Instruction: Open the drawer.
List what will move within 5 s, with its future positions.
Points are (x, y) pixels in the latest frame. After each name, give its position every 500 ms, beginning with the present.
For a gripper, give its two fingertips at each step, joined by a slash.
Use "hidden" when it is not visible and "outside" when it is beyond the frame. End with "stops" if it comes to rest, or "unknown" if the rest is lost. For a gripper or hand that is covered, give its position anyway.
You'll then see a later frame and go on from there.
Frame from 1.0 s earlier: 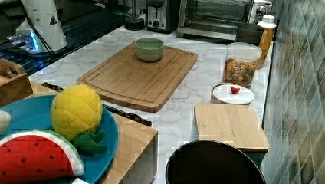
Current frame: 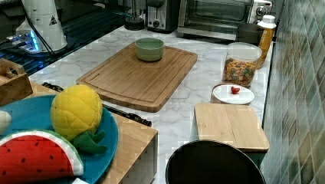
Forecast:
wooden drawer with black handle: (55, 143) (55, 143) (55, 143) (55, 143) (55, 143) (55, 143) (55, 143) (55, 143) (55, 143) (55, 143) (62, 137)
black two-finger robot gripper: outside outside (114, 27)/(145, 24) (110, 36)/(141, 33) (103, 52)/(133, 47) (95, 68)/(126, 62) (85, 85)/(119, 75) (80, 92)/(117, 82) (81, 102)/(117, 90) (85, 118)/(114, 106) (92, 116)/(120, 104)

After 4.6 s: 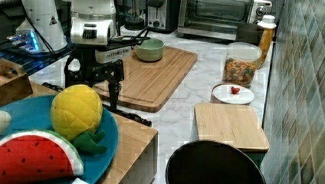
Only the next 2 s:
wooden drawer with black handle: (55, 143) (64, 136) (78, 123) (101, 104) (113, 93)
black two-finger robot gripper: (86, 121)/(113, 109) (94, 115)/(122, 103) (107, 104)/(134, 93) (127, 86)/(151, 78) (138, 76)/(160, 69)

